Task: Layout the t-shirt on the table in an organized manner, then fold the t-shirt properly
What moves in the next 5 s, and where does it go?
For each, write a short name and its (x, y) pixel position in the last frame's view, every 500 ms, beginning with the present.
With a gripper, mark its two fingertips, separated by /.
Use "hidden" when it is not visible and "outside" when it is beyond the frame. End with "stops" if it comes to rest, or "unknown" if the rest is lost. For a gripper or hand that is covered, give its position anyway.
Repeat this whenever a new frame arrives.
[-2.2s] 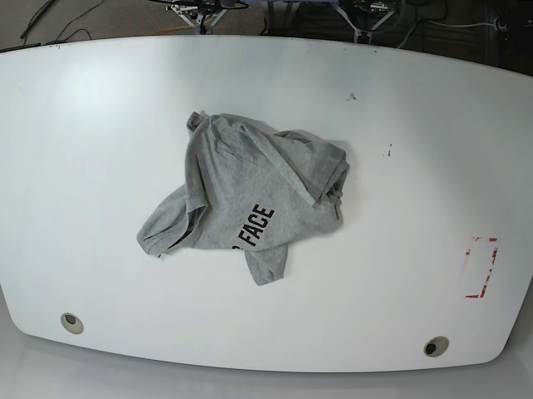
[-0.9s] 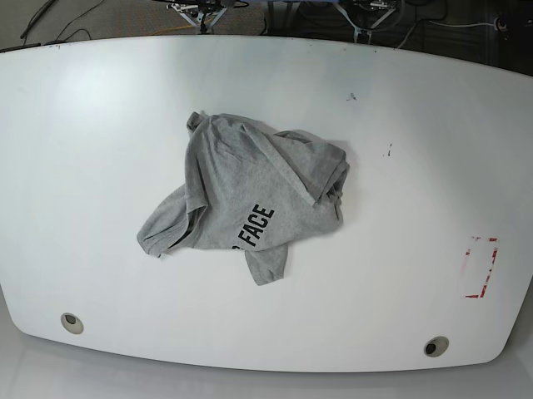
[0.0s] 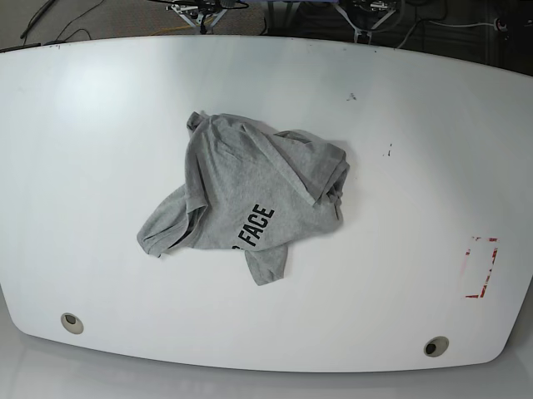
robot's left gripper: (356, 21)/(356, 21) (356, 22)/(356, 22) (355, 22)/(355, 21) (354, 21)/(354, 21) (354, 21)/(354, 21) (354, 21)/(354, 21) (354, 21)/(354, 21) (355, 21)/(354, 21) (355, 21)/(355, 21) (355, 16)/(354, 16) (368, 12)/(350, 9)

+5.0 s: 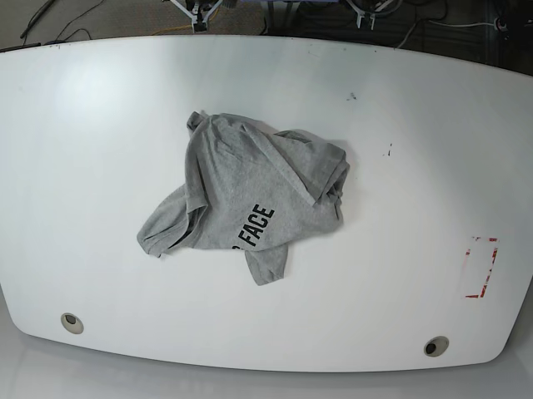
robot's left gripper: (368, 12)/(350, 9) (377, 5)/(352, 1) (376, 2)/outside (389, 0)/outside outside (410, 11)/(379, 4) (416, 34)/(383, 26) (422, 61)/(388, 52) (423, 77)/(388, 69) (423, 88)/(388, 80) (422, 90)/(388, 82)
robot's right gripper: (207, 6)/(206, 6) outside outside outside outside outside (211, 3)/(188, 5) (217, 19)/(194, 20) (218, 30)/(195, 32) (195, 58)/(172, 59) (181, 59)/(158, 61)

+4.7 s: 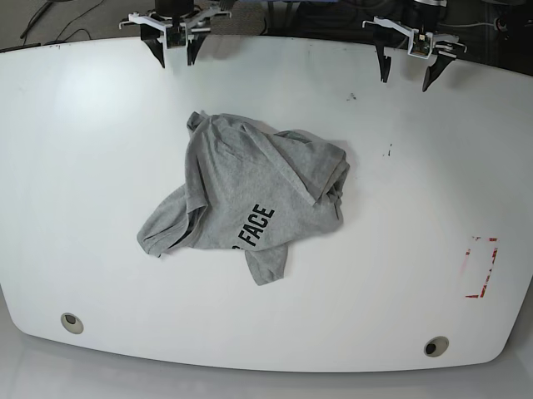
robot's left gripper: (422, 90)/(388, 82) (422, 90)/(388, 83) (422, 91)/(388, 83) (422, 93)/(388, 86) (424, 112)/(389, 104) (433, 130)/(398, 127) (434, 143)/(398, 140) (434, 145)/(399, 142) (437, 151)/(402, 148) stops
robot's right gripper: (184, 60)/(161, 61) (181, 61)/(158, 63) (153, 59)/(132, 60) (165, 74)/(143, 75) (173, 101)/(151, 99) (176, 128)/(156, 124) (198, 141)/(179, 136) (238, 143)/(218, 144) (214, 147)/(194, 148) (198, 150)/(178, 150) (194, 160)/(175, 159)

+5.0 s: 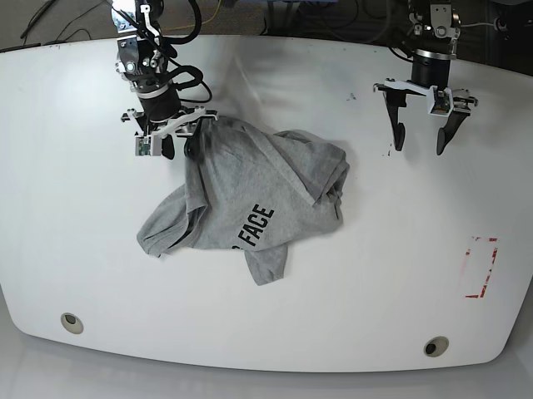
robot's left gripper: (438, 152)/(403, 149) (438, 152)/(402, 148) (438, 152)/(402, 148) (438, 152)/(402, 149) (443, 156)/(407, 151) (421, 187)/(380, 176) (374, 192)/(338, 173) (367, 177)/(333, 158) (360, 172)/(327, 152) (356, 171)/(326, 153) (346, 175)/(336, 169)
robot's right gripper: (194, 160)/(175, 159) (193, 166)/(175, 165) (185, 166)/(184, 166) (189, 182)/(188, 182) (182, 186)/(181, 186) (173, 194)/(171, 194) (172, 193)/(171, 193) (172, 193)/(171, 193) (173, 192)/(172, 192) stops

